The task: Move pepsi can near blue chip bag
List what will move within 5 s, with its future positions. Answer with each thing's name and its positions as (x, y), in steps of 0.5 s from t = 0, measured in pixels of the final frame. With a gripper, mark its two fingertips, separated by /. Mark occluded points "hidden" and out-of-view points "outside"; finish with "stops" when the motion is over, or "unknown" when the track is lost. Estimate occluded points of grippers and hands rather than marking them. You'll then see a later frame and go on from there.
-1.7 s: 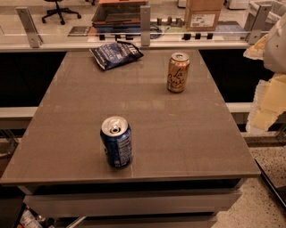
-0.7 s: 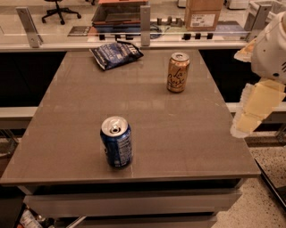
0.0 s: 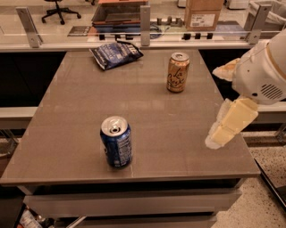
white gripper with yellow fingers: (209, 144)/(214, 72) (196, 155)/(197, 85) (179, 165)/(178, 92) (159, 171)/(160, 95) (135, 171)/(144, 95) (120, 171)/(134, 98) (110, 174)/(128, 105) (105, 161)/(119, 112) (102, 149)/(113, 119) (100, 147)/(111, 118) (97, 143)/(109, 115)

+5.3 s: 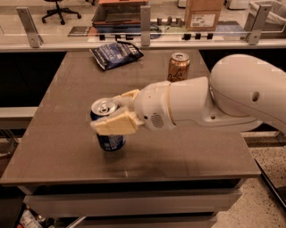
blue pepsi can: (108, 124) (110, 95) (118, 66) (123, 54) (121, 57) (115, 58) (112, 57) (113, 55) (112, 56) (110, 59) (109, 62)
white gripper with yellow fingers: (92, 125)/(105, 100) (92, 91)/(108, 72) (101, 60)/(116, 45) (107, 47)/(121, 35) (105, 50)/(118, 39) (98, 52)/(111, 41) (96, 51)/(109, 41) (99, 49)/(110, 40) (99, 49)/(109, 41) (96, 52)/(107, 43) (95, 56)/(106, 47)

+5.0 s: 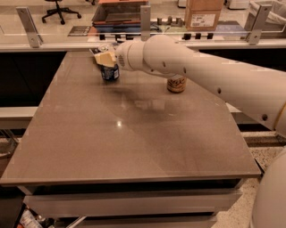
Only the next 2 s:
white gripper with yellow fingers: (95, 56)/(106, 47) (94, 56)/(105, 47) (93, 56)/(105, 47) (90, 58)/(107, 46) (87, 60)/(109, 44)

